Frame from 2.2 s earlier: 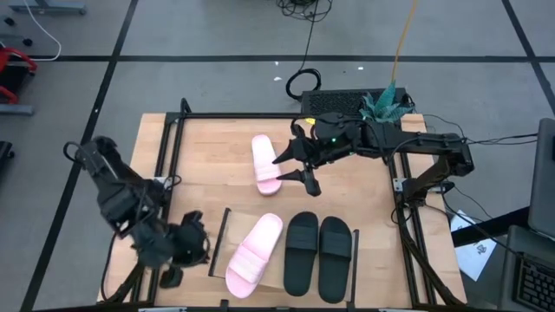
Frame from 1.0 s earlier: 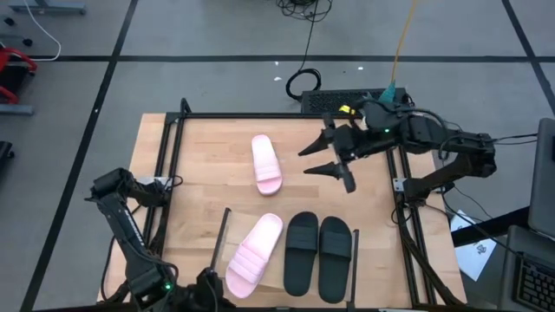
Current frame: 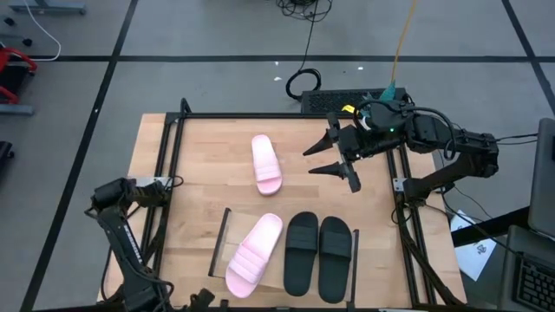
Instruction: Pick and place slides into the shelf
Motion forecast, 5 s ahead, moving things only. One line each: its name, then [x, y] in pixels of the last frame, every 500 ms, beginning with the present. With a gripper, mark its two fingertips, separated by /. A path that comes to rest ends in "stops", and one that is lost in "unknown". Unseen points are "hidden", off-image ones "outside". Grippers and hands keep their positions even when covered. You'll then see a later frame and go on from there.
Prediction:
robot's left gripper: outside outside outside [212, 285]/[210, 291] [205, 178]/[205, 182] [239, 163]/[239, 165] [249, 190]/[247, 191] [257, 207]/[257, 207] [268, 204]/[267, 205] [269, 212]/[268, 213] [270, 213]/[269, 216]
robot's right gripper: [308, 171]/[304, 155] [308, 171]/[304, 155] [312, 178]/[305, 163] [311, 175]/[304, 159] [316, 161]/[310, 144] [315, 156]/[310, 139] [315, 162]/[310, 146] stops

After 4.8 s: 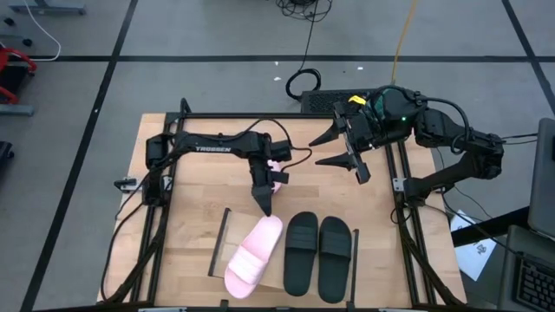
pink slide sandal: [253, 257] [253, 257] [253, 261] [254, 261] [253, 260] [249, 259] [249, 254] [246, 255] [241, 256] stops
robot's left gripper: [269, 214]/[269, 217] [269, 215]/[268, 218] [268, 221]/[267, 225] [268, 221]/[267, 224] [268, 222]/[268, 223] [265, 222]/[265, 222] [261, 213]/[261, 214] [256, 214]/[256, 214] [248, 215]/[248, 215] stops

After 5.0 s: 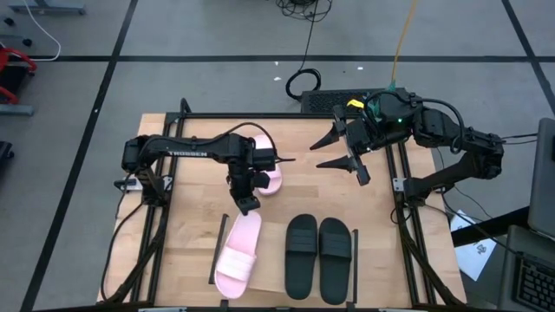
robot's left gripper: [245, 213]/[245, 214] [243, 211]/[244, 213] [243, 208]/[247, 215] [241, 204]/[246, 212] [250, 162]/[255, 166] [277, 106]/[276, 102] [247, 33]/[238, 27] [249, 35]/[241, 30] [249, 35]/[241, 30] [249, 38]/[242, 32] [250, 43]/[242, 38]
robot's right gripper: [316, 165]/[311, 150] [316, 165]/[311, 150] [316, 165]/[311, 150] [316, 165]/[311, 150] [316, 164]/[310, 148] [312, 164]/[307, 148] [301, 125]/[303, 111] [296, 121]/[296, 112] [306, 101]/[308, 90] [291, 124]/[290, 119] [281, 105]/[275, 106]

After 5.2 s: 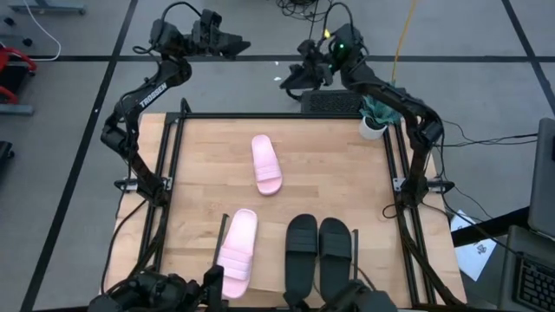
robot's right gripper: [287, 88]/[281, 88] [282, 120]/[276, 119] [279, 137]/[273, 137] [283, 133]/[278, 134] [277, 87]/[275, 86] [295, 111]/[298, 105] [286, 136]/[287, 128] [276, 135]/[277, 127] [268, 144]/[267, 135] [266, 141]/[266, 132] [271, 153]/[271, 145]

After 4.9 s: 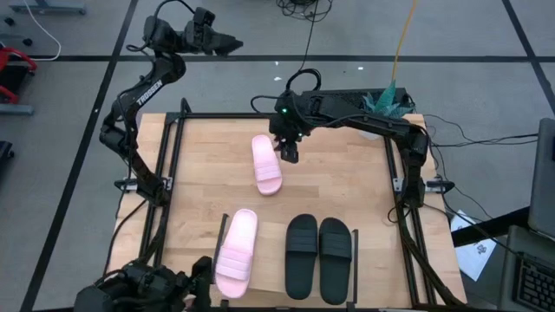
pink slide sandal: [266, 165] [266, 165] [266, 165] [266, 165] [267, 165] [268, 166] [269, 168] [269, 170] [267, 172] [265, 177] [268, 167]
robot's right gripper: [274, 149]/[275, 141] [266, 162]/[267, 156] [265, 167]/[267, 161] [265, 162]/[267, 156] [265, 167]/[267, 162] [265, 161]/[267, 156] [267, 164]/[269, 159] [267, 174]/[269, 170] [267, 176]/[268, 174] [267, 180]/[267, 179] [264, 176]/[264, 176]

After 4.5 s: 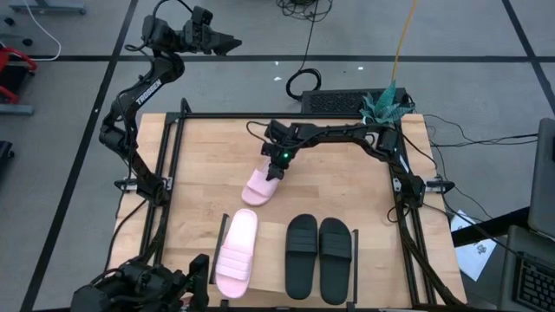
pink slide sandal: [265, 177] [268, 167] [271, 158] [275, 155] [285, 178] [286, 205] [276, 229] [270, 247] [268, 250] stops
robot's left gripper: [241, 43]/[234, 39] [241, 44]/[234, 41] [228, 34]/[222, 30] [226, 33]/[220, 29] [221, 29]/[215, 25] [221, 28]/[214, 24] [220, 28]/[214, 23] [222, 29]/[216, 25] [226, 32]/[220, 28] stops
robot's right gripper: [267, 180]/[267, 179] [264, 176]/[264, 176] [266, 163]/[266, 163] [276, 150]/[276, 150] [289, 168]/[289, 168] [292, 201]/[292, 201] [283, 226]/[283, 226] [277, 245]/[277, 245] [273, 249]/[273, 249] [275, 250]/[275, 250] [275, 255]/[275, 255]

